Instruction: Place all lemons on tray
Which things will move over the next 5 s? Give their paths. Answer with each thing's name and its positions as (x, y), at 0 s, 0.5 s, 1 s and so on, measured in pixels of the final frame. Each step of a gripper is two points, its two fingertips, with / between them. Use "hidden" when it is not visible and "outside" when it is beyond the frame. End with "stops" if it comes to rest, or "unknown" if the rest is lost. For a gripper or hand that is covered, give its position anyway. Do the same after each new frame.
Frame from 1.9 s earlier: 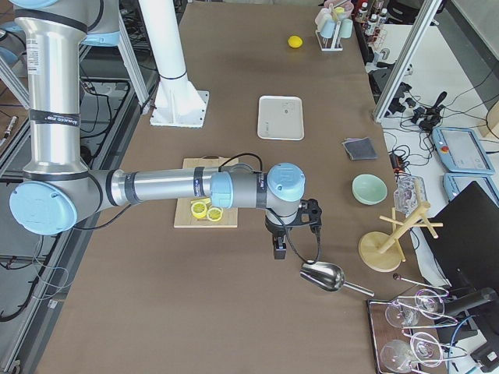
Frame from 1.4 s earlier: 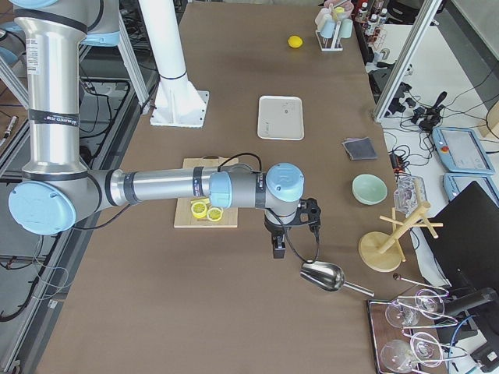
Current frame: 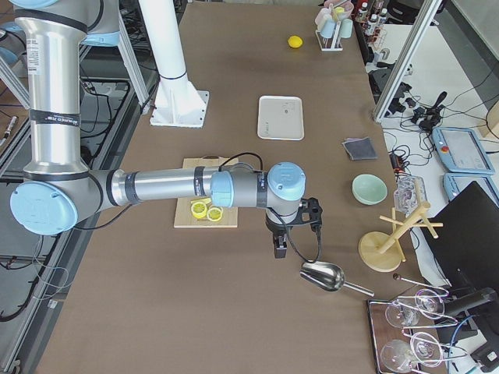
robot's left gripper: outside outside outside outside outside outside/(291, 0) (291, 6)/(291, 11) (293, 8)/(293, 13) stops
robot's right gripper: (275, 225)/(278, 252) (279, 221)/(283, 248) (281, 217)/(285, 243) (281, 212)/(286, 238) (286, 191)/(292, 215) (286, 168)/(290, 190) (285, 159)/(288, 179) (276, 163)/(278, 180) (274, 167)/(276, 184) (273, 171)/(274, 187) (273, 169)/(273, 179)

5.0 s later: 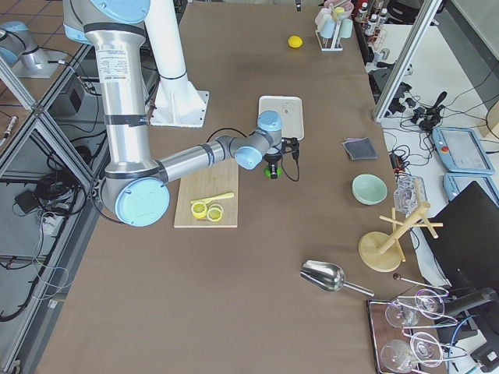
green lemon: (273, 171) (273, 147) (273, 131) (274, 124) (274, 120) (273, 117) (272, 115) (276, 111) (279, 108) (280, 110) (279, 114)
yellow lemon: (295, 42) (295, 42) (295, 42) (295, 42) (295, 43) (295, 43) (295, 44) (295, 60) (295, 78) hidden hidden
robot's left gripper: (295, 9)/(294, 14) (296, 17)/(295, 23) (294, 28)/(292, 35) (292, 34)/(289, 41) (294, 37)/(291, 44) (294, 42)/(291, 49) (295, 45)/(292, 50) (303, 50)/(303, 54) (298, 75)/(301, 80) (288, 92)/(291, 96) (281, 98)/(284, 103)
robot's right gripper: (273, 167)/(273, 177) (273, 140)/(273, 150) (275, 128)/(275, 138) (276, 120)/(276, 131) (274, 117)/(274, 127) (273, 115)/(273, 125) (273, 111)/(273, 121) (272, 107)/(272, 117) (277, 104)/(277, 113) (286, 108)/(286, 117) (282, 113)/(282, 121)

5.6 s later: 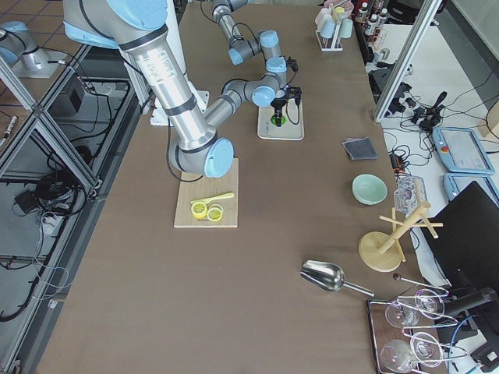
robot's left gripper: (279, 100)/(281, 106) (278, 98)/(282, 105) (281, 95)/(283, 102) (297, 69)/(298, 77) (305, 51)/(305, 59) (307, 33)/(306, 43) (299, 8)/(297, 17) outside/(290, 4) outside/(288, 1) stops
robot's right gripper: (279, 118)/(279, 126) (280, 121)/(280, 129) (283, 114)/(283, 128) (297, 116)/(298, 131) (308, 132)/(310, 147) (314, 154)/(320, 169) (302, 200)/(309, 219) (282, 226)/(284, 251) (271, 242)/(272, 269) (272, 239)/(273, 267) (271, 230)/(271, 257)

